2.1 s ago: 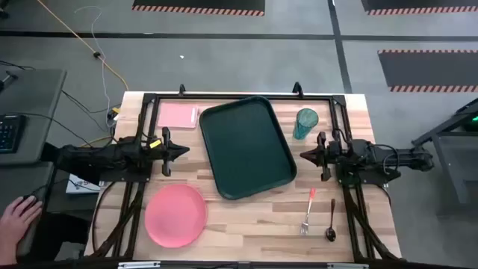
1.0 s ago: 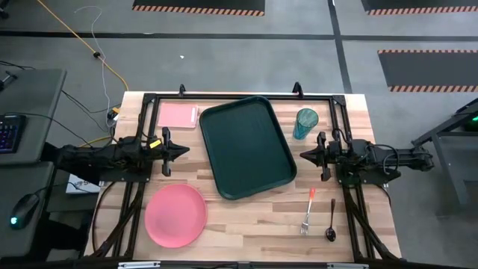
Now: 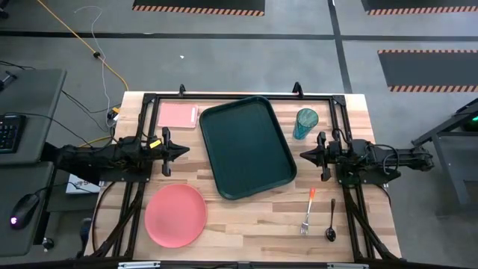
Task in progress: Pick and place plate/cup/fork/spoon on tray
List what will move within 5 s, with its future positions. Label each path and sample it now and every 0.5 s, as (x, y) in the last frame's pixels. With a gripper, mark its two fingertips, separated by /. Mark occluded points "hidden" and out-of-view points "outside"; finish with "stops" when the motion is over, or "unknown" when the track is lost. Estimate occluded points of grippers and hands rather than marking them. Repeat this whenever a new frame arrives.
robot's right gripper: (300, 155)/(300, 155) (300, 155)/(300, 155) (300, 155)/(300, 155) (300, 155)/(300, 155) (300, 155)/(300, 155) (300, 155)/(300, 155) (300, 155)/(300, 155) (300, 155)/(300, 155) (300, 155)/(300, 155) (312, 145)/(312, 145) (305, 123)/(305, 123)

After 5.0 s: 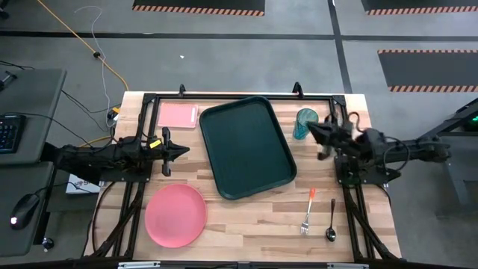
teal translucent cup: (305, 123) (305, 123) (301, 121) (291, 114) (282, 107) (271, 107) (259, 112) (257, 110) stops
robot's right gripper: (305, 123)/(305, 123) (293, 122)/(302, 115) (294, 121)/(304, 115) (294, 129)/(302, 123) (289, 112)/(290, 112) (261, 113)/(261, 113) (256, 115)/(256, 115) (257, 114)/(257, 113) (255, 115)/(256, 113) (251, 111)/(255, 103) (259, 121)/(263, 113)

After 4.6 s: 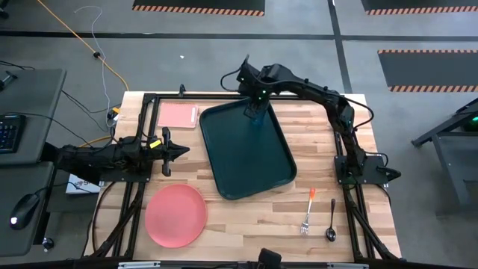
fork with orange handle: (308, 211) (308, 211) (308, 211) (308, 211) (308, 211) hidden hidden hidden (297, 196) (273, 176) (262, 169)
robot's right gripper: (251, 109)/(255, 101) (262, 126)/(265, 118) (297, 156)/(304, 150) (309, 195)/(318, 193) (303, 205)/(312, 203) (303, 213)/(313, 211) (304, 212)/(309, 211) (306, 208)/(306, 208) (302, 196)/(302, 196) (270, 170)/(270, 170) (265, 169)/(265, 169)

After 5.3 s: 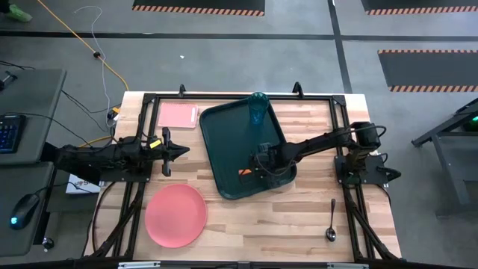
dark metal spoon: (332, 221) (332, 221) (332, 221) (332, 221) (332, 221) (332, 221) (332, 221) (330, 221) (327, 221) hidden (311, 201)
robot's right gripper: (262, 169)/(262, 169) (263, 171)/(263, 170) (262, 170)/(261, 168) (296, 199)/(299, 195) (325, 221)/(331, 219) (327, 223)/(334, 222) (327, 224)/(333, 222) (322, 228)/(327, 226) (316, 226)/(321, 224) (319, 222)/(320, 222) (305, 207)/(305, 207)

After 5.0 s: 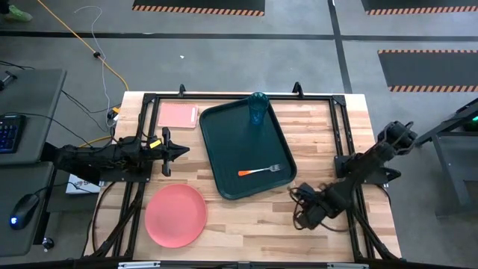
dark metal spoon: (311, 201) (282, 183) (266, 178) stops
robot's left gripper: (190, 149)/(190, 149) (190, 149)/(190, 149) (190, 149)/(190, 149) (190, 149)/(190, 149) (190, 149)/(190, 149) (190, 149)/(190, 149) (190, 149)/(190, 149) (190, 149)/(190, 149) (189, 149)/(189, 149) (191, 152)/(191, 157) (190, 182)/(187, 190)
robot's right gripper: (305, 207)/(305, 207) (276, 173)/(276, 173) (269, 174)/(269, 174) (269, 178)/(269, 178) (267, 179)/(267, 177) (265, 175)/(264, 172) (283, 169)/(284, 159) (281, 156)/(283, 148) (287, 139)/(289, 130) (282, 142)/(285, 132) (280, 143)/(282, 134)

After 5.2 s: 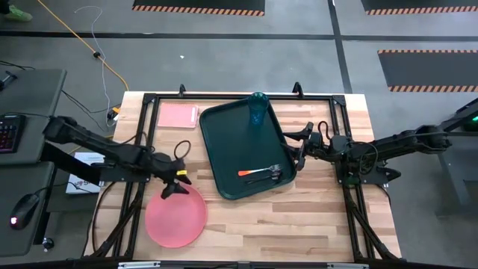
round pink plate: (176, 215) (176, 215) (180, 215) (187, 214) (208, 189) (227, 151) (232, 144) (234, 144) stops
robot's left gripper: (190, 184)/(188, 193) (191, 184)/(189, 193) (189, 188)/(187, 195) (189, 195)/(189, 195) (205, 167)/(205, 167) (220, 124)/(220, 124) (223, 119)/(223, 120) (225, 118)/(227, 122) (220, 115)/(222, 121) (216, 127)/(217, 133) (211, 138)/(210, 145)

